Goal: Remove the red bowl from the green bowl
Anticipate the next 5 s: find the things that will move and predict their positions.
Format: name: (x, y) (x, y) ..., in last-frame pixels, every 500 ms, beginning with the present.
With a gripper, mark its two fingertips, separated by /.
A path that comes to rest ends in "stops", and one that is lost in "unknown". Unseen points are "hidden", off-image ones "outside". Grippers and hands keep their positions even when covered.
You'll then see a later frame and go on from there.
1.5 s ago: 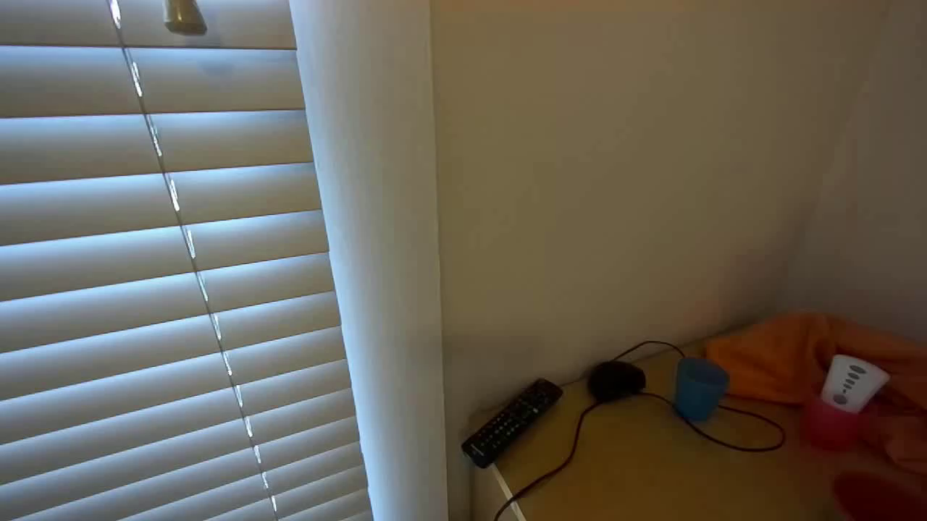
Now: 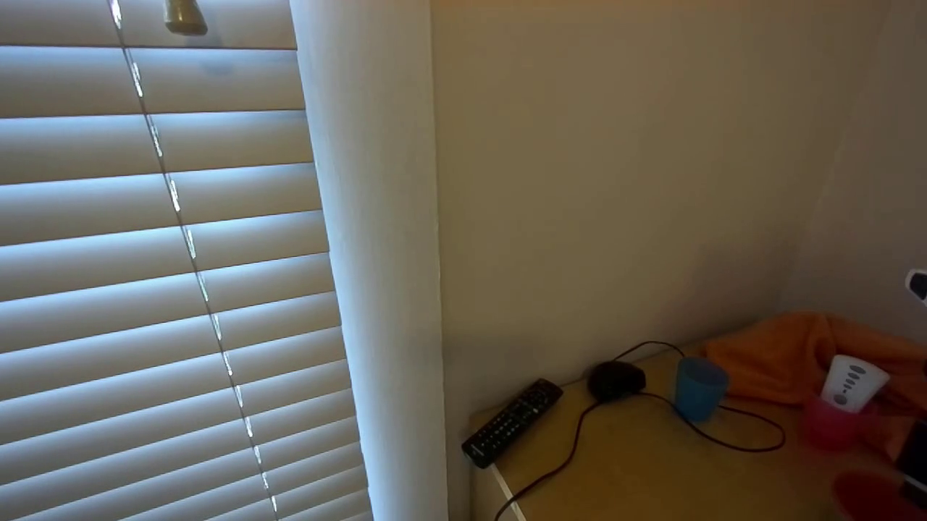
red bowl: (886, 508) (886, 508) (886, 508) (886, 506) (886, 504) (885, 501) (892, 485) (869, 458) (851, 428) (787, 412) (717, 408)
green bowl: (884, 515) (884, 515) (884, 515) (883, 514) (881, 513) (879, 511) (869, 512) (842, 508) stops
gripper: outside/(917, 501) outside/(893, 499) (901, 513)/outside outside outside outside outside (862, 480)/(861, 482) (861, 466)/(860, 469) (786, 413)/(786, 416) (715, 451)/(716, 454)

